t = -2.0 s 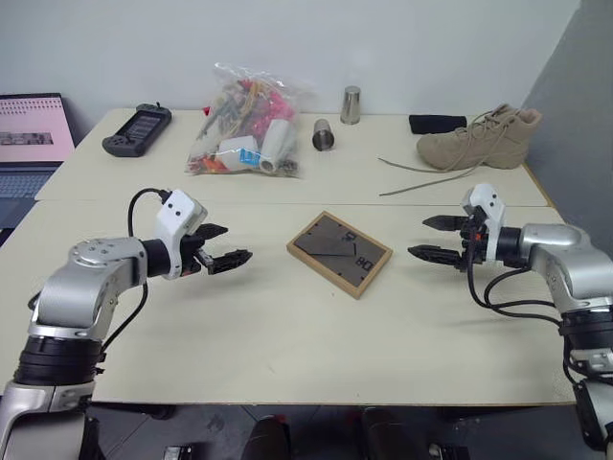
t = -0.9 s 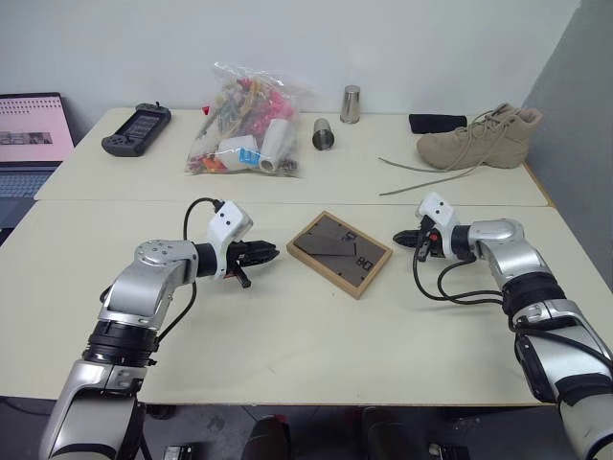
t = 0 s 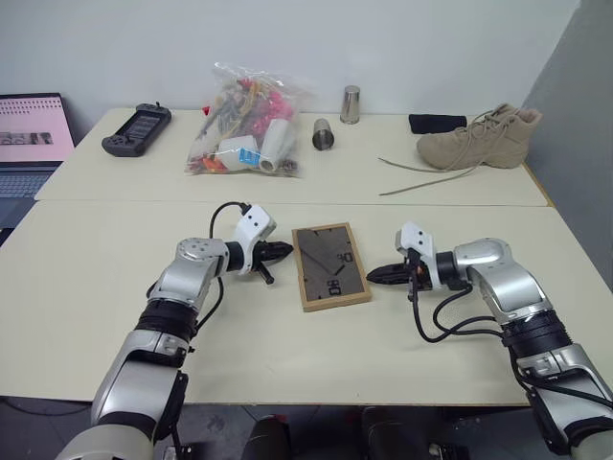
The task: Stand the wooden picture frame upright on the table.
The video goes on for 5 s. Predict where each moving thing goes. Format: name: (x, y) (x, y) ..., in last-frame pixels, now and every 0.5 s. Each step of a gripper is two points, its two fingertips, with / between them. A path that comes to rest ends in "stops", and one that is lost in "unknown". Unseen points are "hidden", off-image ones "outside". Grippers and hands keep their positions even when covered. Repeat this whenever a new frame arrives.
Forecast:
wooden picture frame: (331, 266) (329, 267) (329, 267) (326, 267) (321, 269) (319, 269) (317, 269) (306, 269) (300, 269) (297, 265) (292, 240)
left gripper: (291, 246)/(293, 249) (292, 243)/(293, 246) (279, 248)/(281, 251) (291, 243)/(293, 246) (292, 251)/(292, 254) (287, 266)/(283, 269) (285, 274)/(274, 283) (302, 275)/(290, 285) (313, 282)/(304, 288) (305, 282)/(300, 287) (300, 262)/(296, 266)
right gripper: (369, 275)/(366, 278) (361, 282)/(359, 285) (375, 271)/(373, 273) (364, 285)/(361, 288) (357, 282)/(355, 284) (363, 268)/(360, 271) (367, 258)/(364, 261) (346, 259)/(343, 262) (334, 260)/(331, 263) (338, 262)/(336, 264) (354, 238)/(350, 248)

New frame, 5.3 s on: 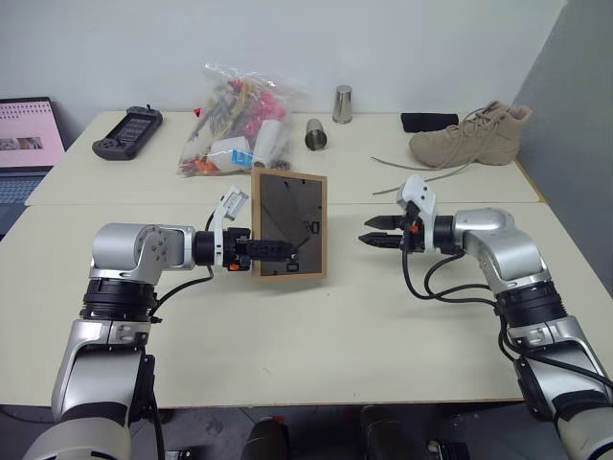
wooden picture frame: (289, 224) (290, 222) (291, 221) (291, 226) (294, 229) (296, 233) (304, 245) (312, 251) (314, 253) (326, 246) (330, 215)
left gripper: (297, 250)/(293, 254) (298, 249)/(295, 253) (299, 249)/(295, 253) (299, 255)/(295, 258) (301, 256)/(297, 260) (303, 258)/(299, 262) (312, 267)/(307, 270) (319, 273)/(314, 276) (322, 273)/(312, 275) (284, 258)/(275, 264) (252, 227)/(273, 251)
right gripper: (364, 223)/(358, 238) (324, 195)/(314, 222) (292, 187)/(280, 223) (309, 202)/(300, 244) (341, 213)/(334, 253) (377, 219)/(371, 258) (345, 212)/(343, 248) (322, 218)/(323, 238) (324, 229)/(325, 237) (335, 229)/(335, 235) (337, 222)/(332, 230)

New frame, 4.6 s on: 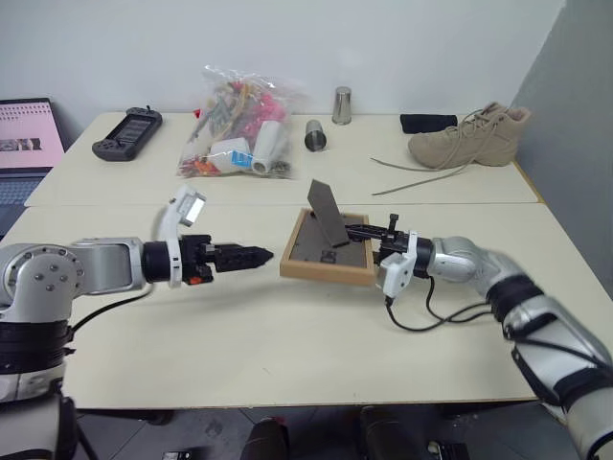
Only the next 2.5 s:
wooden picture frame: (329, 244) (330, 208) (329, 205) (329, 215) stops
left gripper: (274, 254)/(266, 261) (247, 220)/(275, 248) (250, 240)/(278, 267) (248, 236)/(277, 263) stops
right gripper: (337, 228)/(337, 235) (337, 220)/(330, 229) (329, 218)/(325, 222) (328, 228)/(323, 232) (329, 231)/(324, 235) (335, 233)/(319, 249)

